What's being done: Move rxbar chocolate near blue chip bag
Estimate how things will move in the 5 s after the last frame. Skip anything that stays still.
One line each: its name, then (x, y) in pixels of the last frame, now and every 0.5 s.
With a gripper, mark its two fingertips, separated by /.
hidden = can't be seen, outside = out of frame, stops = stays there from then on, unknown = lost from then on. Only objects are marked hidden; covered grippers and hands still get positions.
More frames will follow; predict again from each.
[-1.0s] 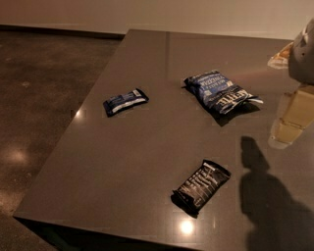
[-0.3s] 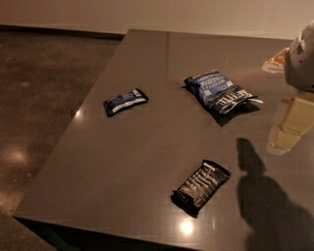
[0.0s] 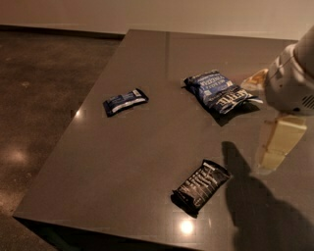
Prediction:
black chocolate RXBAR: (201, 187) (201, 187) (201, 187) (201, 187) (201, 187) (203, 185) (205, 183) (208, 177) (212, 164) (214, 141) (216, 123)
robot gripper: (242, 86)/(262, 172) (218, 108)/(247, 192) (203, 127)/(238, 209) (195, 141)/(233, 222) (188, 155)/(224, 229) (190, 163)/(218, 219) (192, 170)/(211, 208) (197, 173)/(206, 195) (207, 166)/(205, 175) (211, 140)/(208, 149) (215, 122)/(213, 129)

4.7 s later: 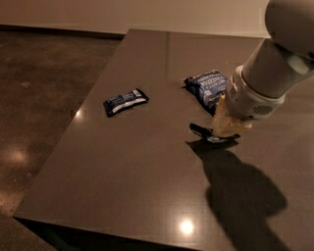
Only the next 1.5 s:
black chocolate RXBAR: (215, 133) (217, 118) (220, 116) (223, 120)
robot gripper: (212, 132)/(210, 140) (216, 116)/(215, 124) (219, 110)/(219, 119) (222, 107)/(224, 119)

